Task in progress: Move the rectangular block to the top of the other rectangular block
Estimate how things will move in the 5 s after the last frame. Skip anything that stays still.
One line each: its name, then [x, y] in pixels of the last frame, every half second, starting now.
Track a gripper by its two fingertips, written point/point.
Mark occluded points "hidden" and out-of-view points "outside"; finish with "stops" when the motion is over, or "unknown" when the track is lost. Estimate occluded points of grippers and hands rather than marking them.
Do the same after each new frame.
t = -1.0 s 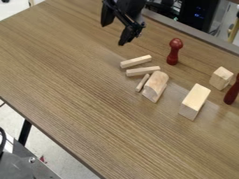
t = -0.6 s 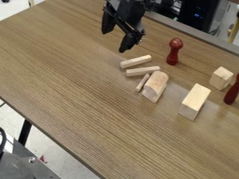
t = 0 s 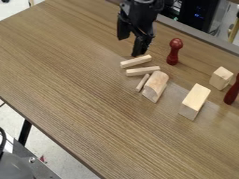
long rectangular wooden block: [136, 61] [136, 61] [136, 61] [136, 61] [130, 65] [128, 70] [130, 74] [136, 67] [138, 63] [139, 67] [141, 73]
long rectangular wooden block: [143, 71] [143, 71] [143, 71] [143, 71] [143, 72] [144, 74] [147, 78] stops
thin wooden cylinder: [142, 83] [142, 83] [142, 83] [142, 83] [142, 83] [142, 85] [143, 89] stops
black robot gripper: [120, 39]/[134, 56] [127, 42]/[139, 59] [130, 49]/[141, 65] [137, 53]/[144, 64] [136, 60]/[140, 67] [136, 66]/[139, 72] [137, 70]/[141, 76] [143, 63]/[146, 69] [145, 58]/[149, 64] [146, 62]/[150, 68] [148, 68]/[152, 74]

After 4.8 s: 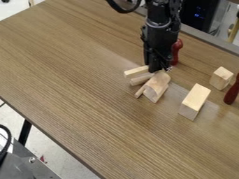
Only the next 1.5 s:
long rectangular wooden block: [140, 71] [142, 76] stops
black robot gripper: [147, 66]/[151, 72] [150, 71]/[153, 77] stops

